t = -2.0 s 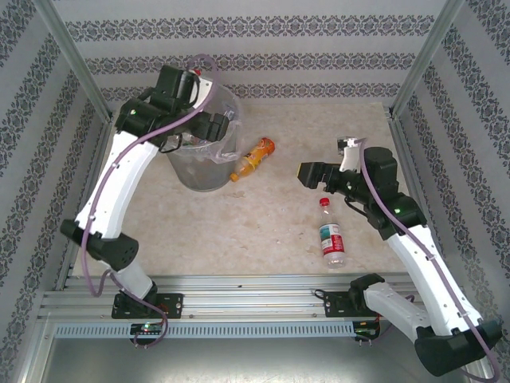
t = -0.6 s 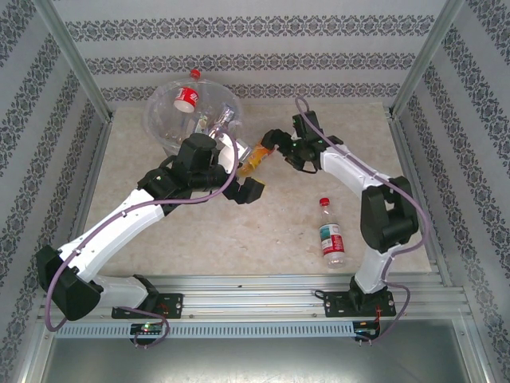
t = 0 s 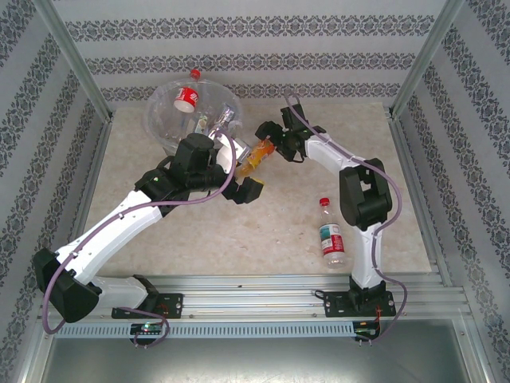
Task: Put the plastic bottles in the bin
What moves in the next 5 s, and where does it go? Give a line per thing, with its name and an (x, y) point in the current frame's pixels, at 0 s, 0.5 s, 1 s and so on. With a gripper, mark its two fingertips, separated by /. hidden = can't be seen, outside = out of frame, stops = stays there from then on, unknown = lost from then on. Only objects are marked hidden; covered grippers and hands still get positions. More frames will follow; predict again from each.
orange drink bottle: (253, 159) (253, 159) (253, 159) (253, 159) (259, 163) (277, 154) (273, 164) (269, 167) (266, 165) (261, 158) (234, 120)
robot's left gripper: (242, 164)/(263, 184) (241, 163)/(262, 183) (241, 162)/(262, 183) (241, 162)/(262, 183) (241, 163)/(262, 183) (248, 168)/(269, 183) (254, 170)/(273, 183) (263, 177)/(276, 184) (264, 177)/(274, 183) (258, 172)/(269, 179) (227, 129)/(245, 139)
robot's right gripper: (261, 135)/(279, 151) (261, 136)/(277, 151) (257, 137)/(272, 151) (257, 144)/(271, 157) (264, 144)/(275, 153) (277, 131)/(291, 137) (271, 146)/(285, 150) (266, 146)/(279, 148) (264, 145)/(282, 148) (282, 155)/(301, 154) (296, 172)/(315, 161)

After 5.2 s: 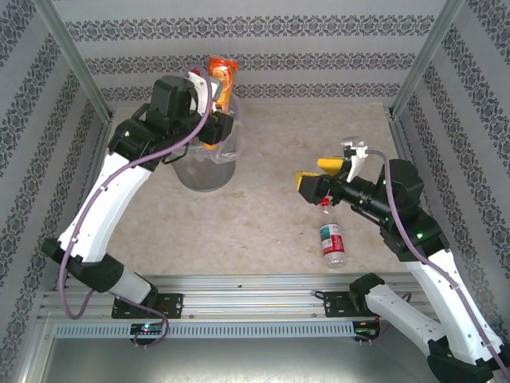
orange drink bottle: (218, 97) (202, 97) (203, 105) (204, 112) stops
clear water bottle with red and teal label: (331, 235) (331, 235) (331, 235) (331, 235) (331, 235) (331, 235) (327, 227) (318, 209) (306, 188) (291, 173) (280, 160)
robot's left gripper: (208, 112)/(228, 120) (189, 109)/(210, 116) (186, 111)/(210, 120) (184, 102)/(216, 113) (195, 114)/(225, 127) (253, 165)/(270, 187) (262, 175)/(277, 196) (263, 174)/(279, 194) (267, 180)/(285, 194) (278, 183)/(293, 194) (278, 184)/(287, 191)
robot's right gripper: (297, 174)/(317, 163) (299, 176)/(322, 166) (306, 172)/(333, 170) (323, 184)/(352, 191) (324, 200)/(353, 207) (319, 208)/(345, 213) (313, 217)/(336, 220) (315, 207)/(331, 210) (304, 166)/(315, 172) (289, 147)/(296, 153) (286, 142)/(297, 153)

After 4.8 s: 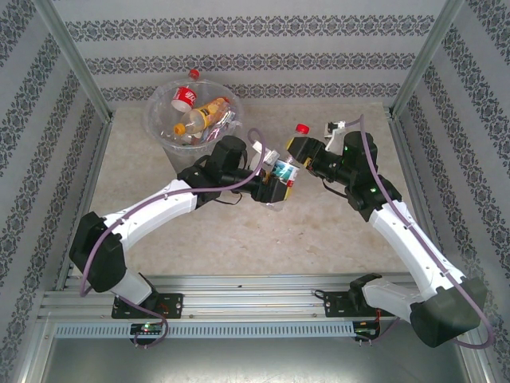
clear water bottle with red and teal label: (285, 169) (271, 145) (208, 104) (174, 93) (167, 98) (163, 102) stops
robot's left gripper: (282, 185)/(291, 192) (263, 165)/(274, 174) (190, 113)/(211, 120) (158, 115)/(180, 119) (147, 110)/(170, 114) (147, 111)/(173, 115) (140, 105)/(174, 110) (134, 130)/(170, 134) (142, 186)/(172, 184) (138, 199)/(167, 193) (142, 189)/(171, 187)
robot's right gripper: (287, 144)/(295, 152) (298, 145)/(310, 153) (296, 161)/(311, 161) (296, 166)/(312, 165) (296, 167)/(312, 166) (296, 167)/(313, 166) (297, 167)/(317, 166) (309, 159)/(334, 160) (325, 174)/(354, 176) (330, 186)/(358, 187) (335, 176)/(362, 179)

